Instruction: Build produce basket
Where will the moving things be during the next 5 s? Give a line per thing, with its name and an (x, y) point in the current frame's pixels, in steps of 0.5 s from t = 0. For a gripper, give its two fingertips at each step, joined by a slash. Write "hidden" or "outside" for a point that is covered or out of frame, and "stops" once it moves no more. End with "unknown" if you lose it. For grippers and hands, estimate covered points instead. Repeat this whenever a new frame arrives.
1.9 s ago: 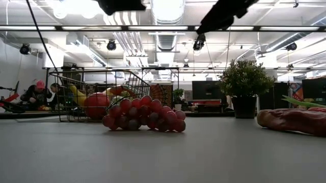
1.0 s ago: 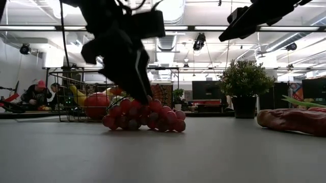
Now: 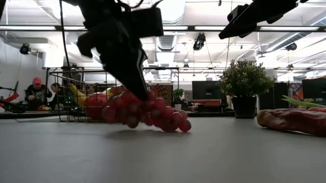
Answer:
red grape bunch: (146, 111) (130, 51) (94, 55) (83, 75) (83, 104) (83, 110) stops
dark red long pepper: (298, 121) (298, 121) (298, 121) (298, 121) (298, 121) (298, 121) (298, 121) (298, 121) (293, 121) (284, 111) (256, 81)
robot's left gripper: (143, 92)/(142, 92) (137, 27)/(137, 27) (94, 44)/(94, 44) (88, 66)/(88, 66) (89, 72)/(86, 72) (96, 67)/(94, 67) (141, 21)/(140, 18) (151, 5)/(152, 2) (151, 6)/(151, 3) (151, 3)/outside outside
robot's right gripper: (234, 24)/(222, 34) (232, 24)/(221, 33) (229, 19)/(218, 30) (229, 19)/(218, 30) (229, 20)/(219, 31) (228, 19)/(221, 34) (250, 62)/(255, 79) (282, 100)/(288, 100) (291, 134)/(294, 126) (282, 125)/(280, 121) (233, 80)/(228, 80)

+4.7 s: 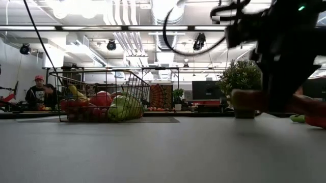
dark red long pepper: (279, 103) (240, 67) (201, 31) (185, 17) (184, 17) (183, 18) (171, 21) (125, 38) (103, 73) (107, 84) (108, 88)
robot's left gripper: outside outside outside outside outside outside outside (120, 27)/(124, 27) (101, 61)/(106, 61) (103, 69)/(110, 70) (101, 67)/(113, 67)
robot's right gripper: (274, 109)/(270, 107) (200, 47)/(197, 49) (181, 10)/(179, 14) (178, 13)/(178, 17) (178, 13)/(178, 16) (178, 14)/(178, 17) (179, 4)/(179, 14) (183, 21)/(192, 28) (183, 23)/(191, 30) (184, 26)/(191, 32) (187, 24)/(195, 35)

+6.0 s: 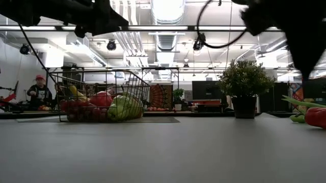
bright red chili pepper: (322, 117) (322, 117) (319, 119) (301, 108) (203, 55) (171, 18) (170, 18) (170, 18) (170, 19) (151, 34) (121, 58)
robot's left gripper: (119, 28)/(126, 23) (119, 29)/(126, 24) (120, 28)/(127, 23) (152, 29)/(156, 18) (154, 4)/outside outside outside outside outside (156, 15)/(158, 12) (124, 55)/(128, 55)
robot's right gripper: (297, 66)/(305, 76) outside outside (312, 114)/(311, 113) (202, 56)/(199, 59) (167, 3)/(167, 6) (166, 15)/(166, 18) (166, 17)/(166, 20) (166, 17)/(166, 23) (176, 17)/(178, 28) (183, 20)/(186, 32)

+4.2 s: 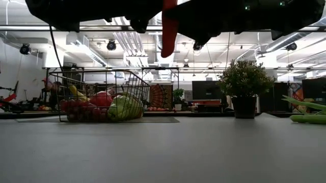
bright red chili pepper: (170, 19) (139, 44) (121, 64) (120, 76) (120, 83) (120, 88) (119, 92) stops
celery stalk: (320, 110) (320, 110) (320, 110) (320, 110) (320, 110) (320, 110) (320, 110) (320, 110) (318, 112) (279, 91) (218, 57)
robot's left gripper: outside (133, 32)/(137, 32) (124, 65)/(128, 65) (122, 71)/(127, 71) (119, 71)/(129, 70) (126, 47)/(135, 44) (128, 32)/(135, 28) (129, 33)/(136, 30) (129, 34)/(136, 31) (131, 19)/(133, 9) outside
robot's right gripper: (167, 15)/(167, 24) (183, 16)/(186, 28) (182, 28)/(185, 39) (181, 30)/(184, 42) (185, 39)/(189, 51) (240, 74)/(250, 83) outside outside outside (316, 105)/(314, 105) (191, 4)/(189, 5)

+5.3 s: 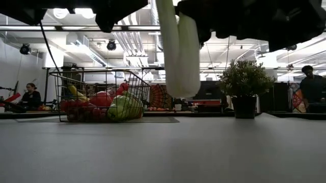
celery stalk: (178, 36) (173, 35) (167, 35) (161, 43) (158, 46) (155, 40) (137, 29) (122, 28) (111, 44) (112, 61) (109, 67)
robot's left gripper: (145, 1)/outside (149, 12)/outside (157, 16)/outside (167, 8)/outside (167, 7)/outside outside (144, 5)/(145, 4) (130, 10)/(131, 10) (126, 36)/(127, 35) (128, 54)/(130, 54) (125, 55)/(129, 57)
robot's right gripper: (179, 9)/(178, 10) (171, 8)/(170, 9) (167, 10)/(166, 12) (155, 34)/(155, 35) (155, 35)/(155, 36) (159, 20)/(158, 29) (184, 11)/(187, 20) (190, 24)/(192, 31) (187, 41)/(190, 46) (187, 45)/(190, 49) (187, 46)/(190, 50)

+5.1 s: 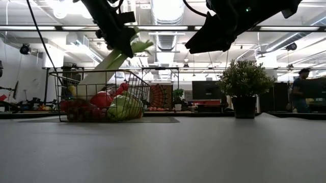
celery stalk: (108, 68) (110, 83) stops
orange-yellow produce: hidden hidden hidden hidden hidden hidden hidden hidden (97, 45) (117, 65) (117, 86)
robot's left gripper: (125, 55)/(130, 57) (121, 47)/(127, 49) (126, 21)/(130, 9) outside outside outside outside outside (101, 24)/(111, 22) (111, 54)/(123, 56) (110, 53)/(127, 55)
robot's right gripper: (187, 46)/(191, 50) (188, 47)/(191, 51) (189, 49)/(191, 51) (189, 50)/(191, 52) (190, 51)/(192, 53) (191, 54)/(193, 55) (192, 56)/(194, 57) (192, 56)/(194, 57) (190, 52)/(192, 54) stops

